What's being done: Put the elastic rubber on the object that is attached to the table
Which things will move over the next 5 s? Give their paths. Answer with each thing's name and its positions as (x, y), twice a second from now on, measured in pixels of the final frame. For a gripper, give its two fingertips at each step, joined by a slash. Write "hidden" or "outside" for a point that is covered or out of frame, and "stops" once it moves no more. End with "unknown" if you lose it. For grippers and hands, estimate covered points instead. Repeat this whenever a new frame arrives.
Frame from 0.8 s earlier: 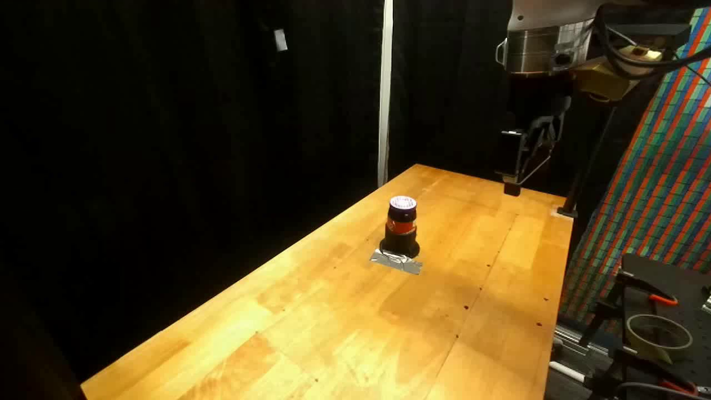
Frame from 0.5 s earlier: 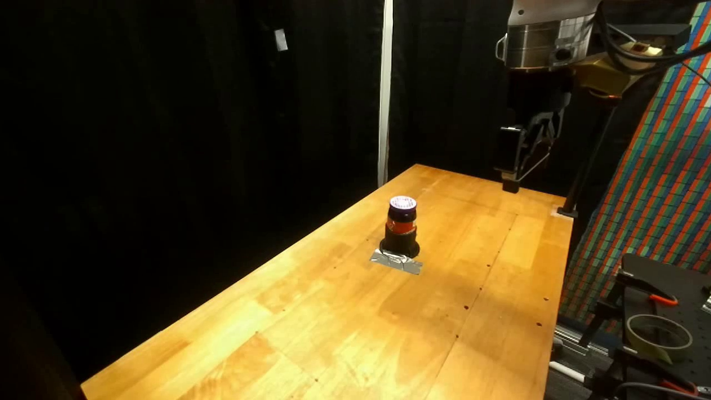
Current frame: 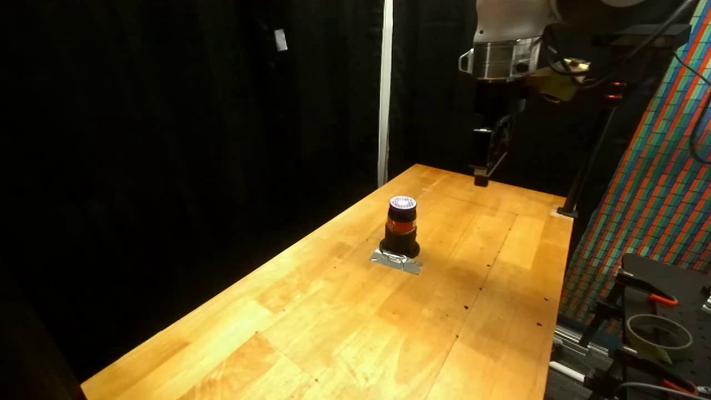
elastic rubber band: (493, 164) (433, 178) (397, 188) (390, 193) (392, 200) (395, 203) (402, 206) (409, 209) (409, 212) stops
gripper: (495, 164)/(480, 184) (427, 175)/(415, 186) (404, 191)/(389, 201) (396, 189)/(383, 204) (399, 196)/(387, 212) (402, 201)/(394, 217) (407, 204)/(402, 219) (418, 203)/(414, 219) (424, 206)/(421, 224) (428, 215)/(428, 225) (440, 219)/(441, 222)

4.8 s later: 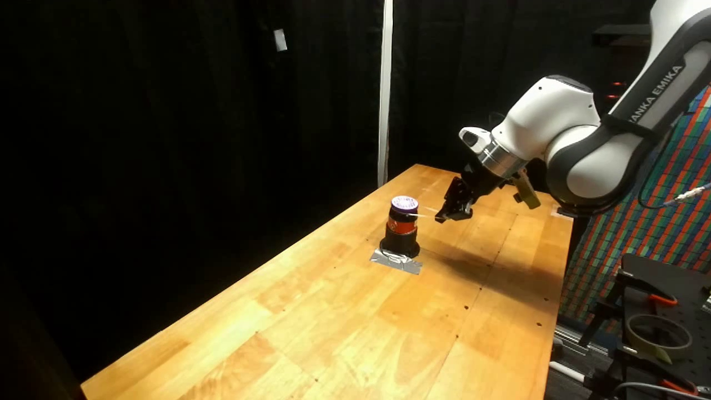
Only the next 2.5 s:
gripper: (437, 220)/(437, 222) (441, 213)/(441, 217) (438, 206)/(439, 210) (435, 198)/(435, 200) (451, 159)/(450, 171) (466, 173)/(462, 194)

